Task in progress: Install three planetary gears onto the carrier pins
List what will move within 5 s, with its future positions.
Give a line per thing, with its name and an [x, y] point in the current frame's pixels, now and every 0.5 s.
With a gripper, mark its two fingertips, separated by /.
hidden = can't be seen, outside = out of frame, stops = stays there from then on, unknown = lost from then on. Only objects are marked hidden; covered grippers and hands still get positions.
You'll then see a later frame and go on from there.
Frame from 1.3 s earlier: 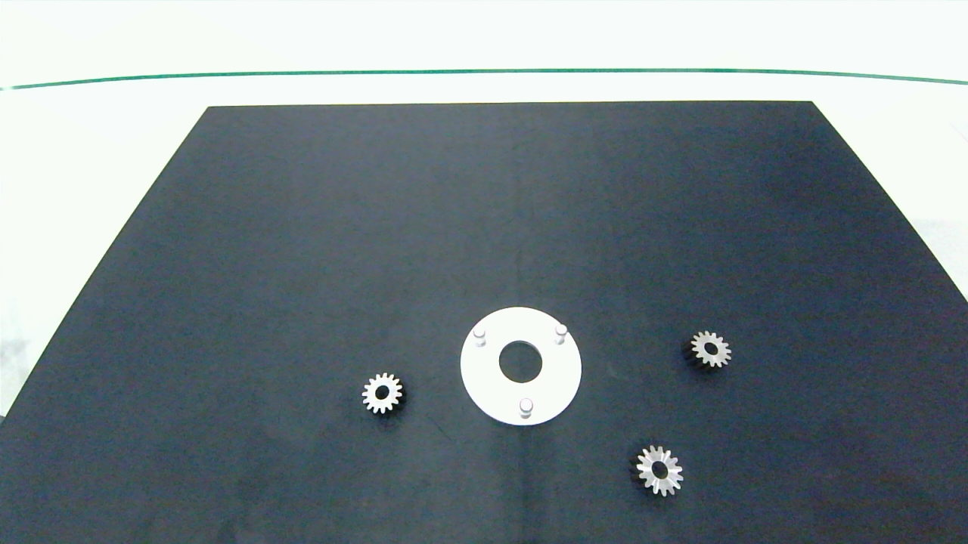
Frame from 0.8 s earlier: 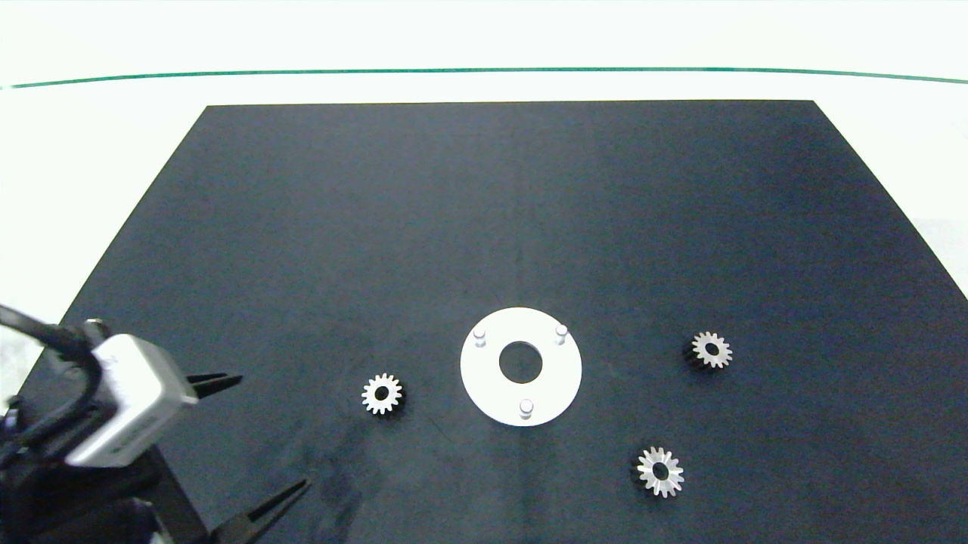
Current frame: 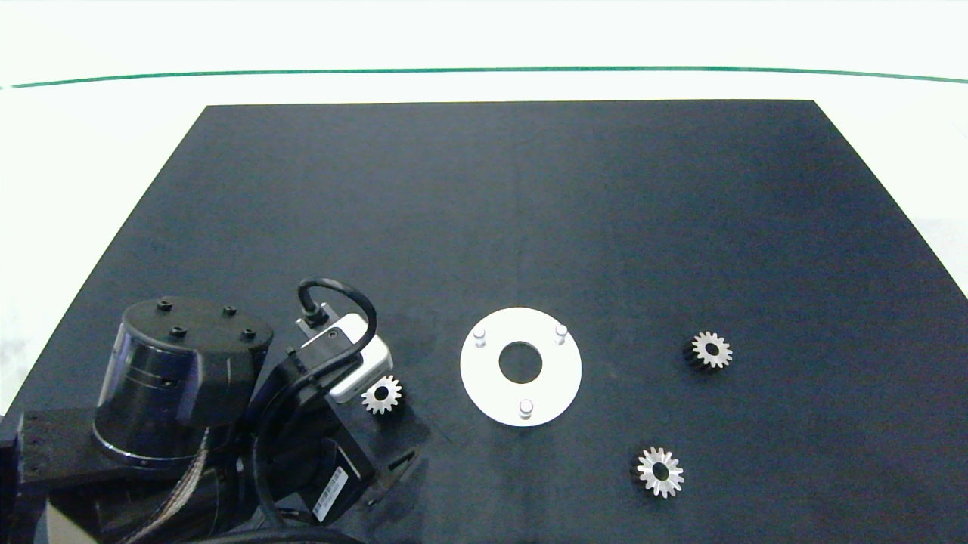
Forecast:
robot's left gripper: [348, 369]/[410, 447] [353, 363]/[413, 432] [364, 364]/[420, 427] [356, 365]/[401, 414] [361, 373]/[397, 413] [367, 379]/[393, 410] [372, 383]/[390, 404] [377, 389]/[386, 399] [391, 379]/[396, 385] [421, 355]/[426, 361] [388, 326]/[449, 394]

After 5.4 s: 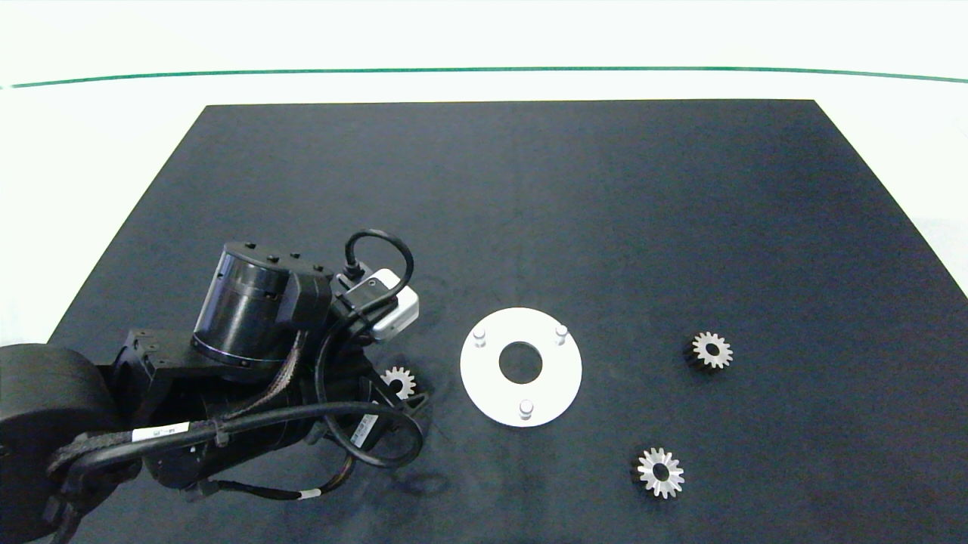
small silver gear: [396, 388] [396, 388] [396, 388] [396, 388] [396, 388] [396, 388] [396, 388] [396, 388] [398, 388] [405, 379] [417, 366]
robot's left gripper: [363, 337]/[423, 400] [354, 350]/[415, 412] [361, 356]/[420, 413] [366, 366]/[416, 415] [370, 371]/[412, 410] [376, 374]/[409, 404] [382, 379]/[404, 400] [387, 384]/[401, 397] [392, 391]/[396, 395] [396, 386]/[396, 387] [410, 372]/[411, 372]

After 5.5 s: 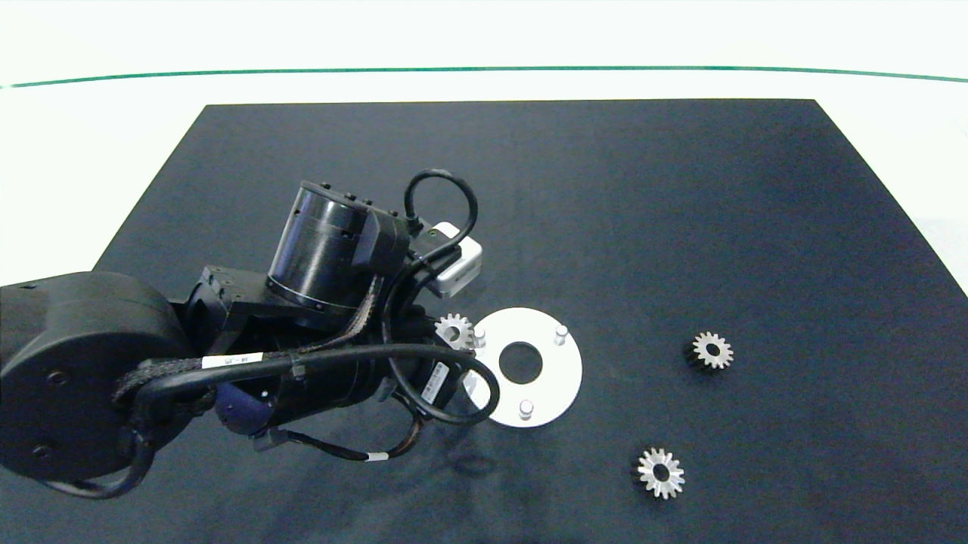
small silver gear: [454, 335] [476, 332] [481, 331] [482, 329] [483, 327] [489, 321] stops
robot's left gripper: [447, 340]/[448, 340] [471, 338]/[471, 338] [479, 333]/[480, 334] [474, 332]/[475, 333] [480, 333]/[480, 334] [484, 329]/[484, 330] stops

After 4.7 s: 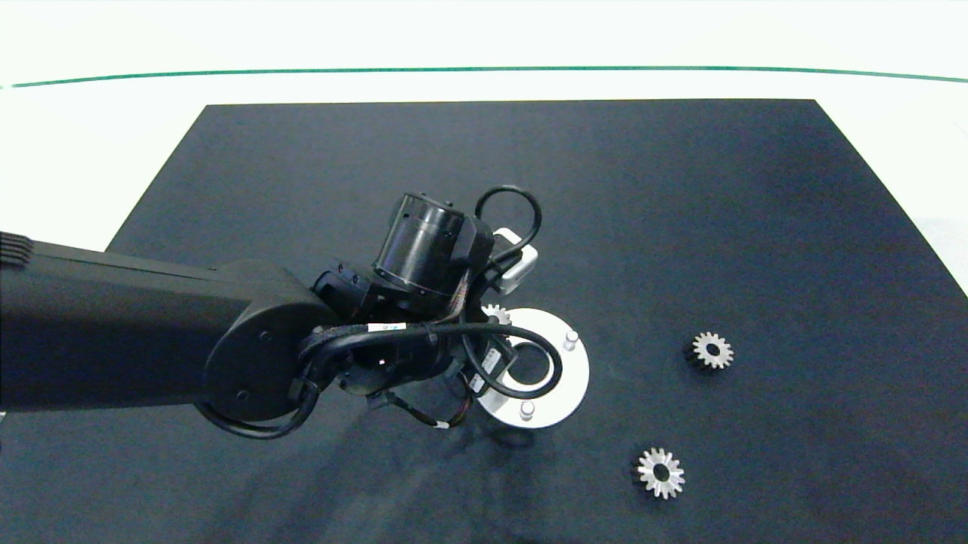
robot's left gripper: [487, 329]/[487, 330] [488, 325]/[489, 326] [484, 323]/[485, 324] [487, 323]/[487, 324] [458, 300]/[517, 356] [443, 297]/[503, 355] [280, 275]/[361, 344] outside/[100, 422] outside outside outside
robot's right gripper: outside outside outside outside outside outside outside outside/[943, 447] [686, 517]/[739, 417] [636, 508]/[696, 424] [625, 501]/[681, 434]

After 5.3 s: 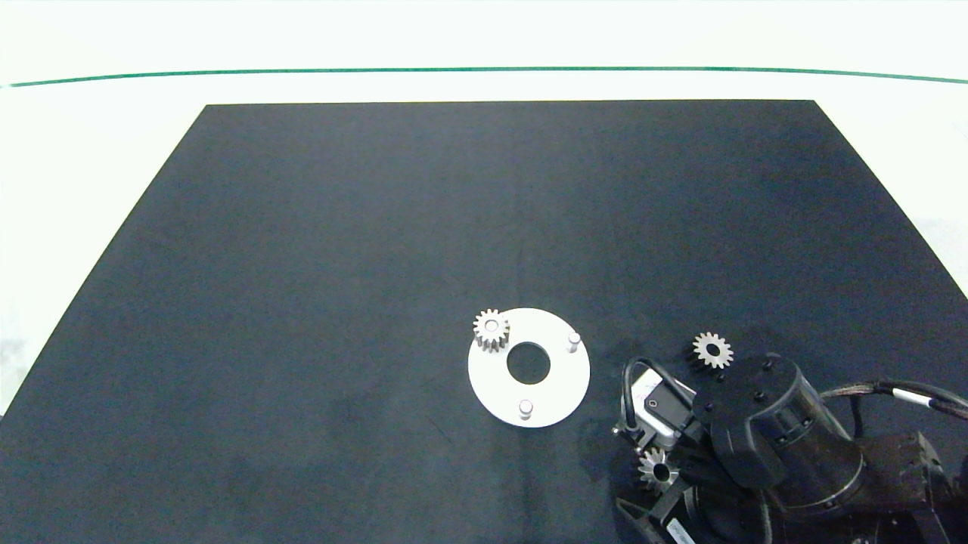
small silver gear: [658, 473] [658, 473] [658, 473] [657, 473] [656, 473] [639, 436] [610, 408] [562, 414] [540, 410] [535, 407] [531, 404]
robot's right gripper: [623, 495]/[671, 436] [629, 492]/[669, 444] [633, 485]/[663, 449] [635, 476]/[656, 452] [640, 471]/[651, 458] [634, 446]/[643, 437] [593, 402]/[602, 392] [544, 416]/[553, 405] [526, 413]/[535, 403] [523, 405]/[532, 396] [522, 403]/[531, 394]

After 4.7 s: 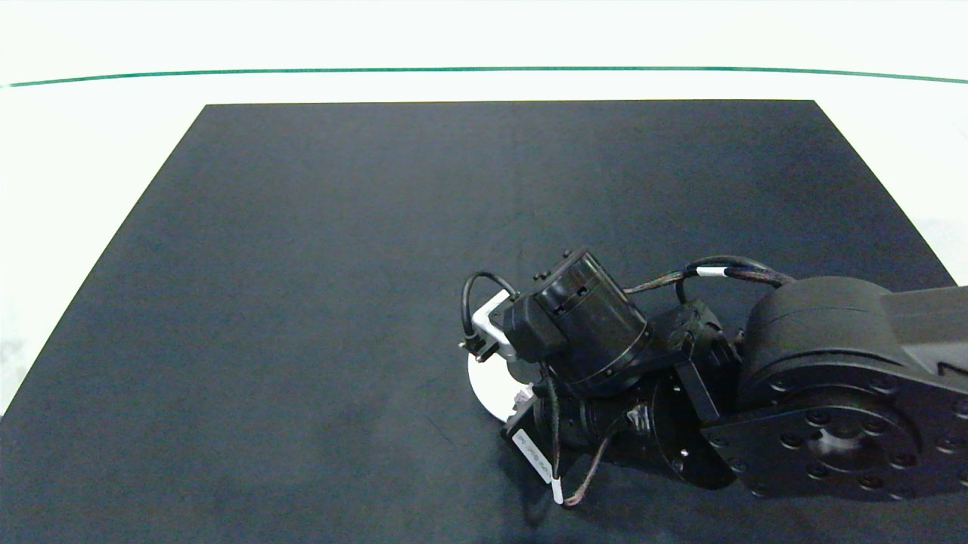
robot's right gripper: [523, 404]/[532, 395] [518, 403]/[528, 393] [513, 404]/[522, 394] [482, 435]/[547, 367] [530, 412]/[605, 340] [745, 394]/[835, 346] [691, 353]/[770, 325] [680, 358]/[750, 333] [679, 360]/[737, 340] [690, 357]/[735, 342] [690, 350]/[724, 339]

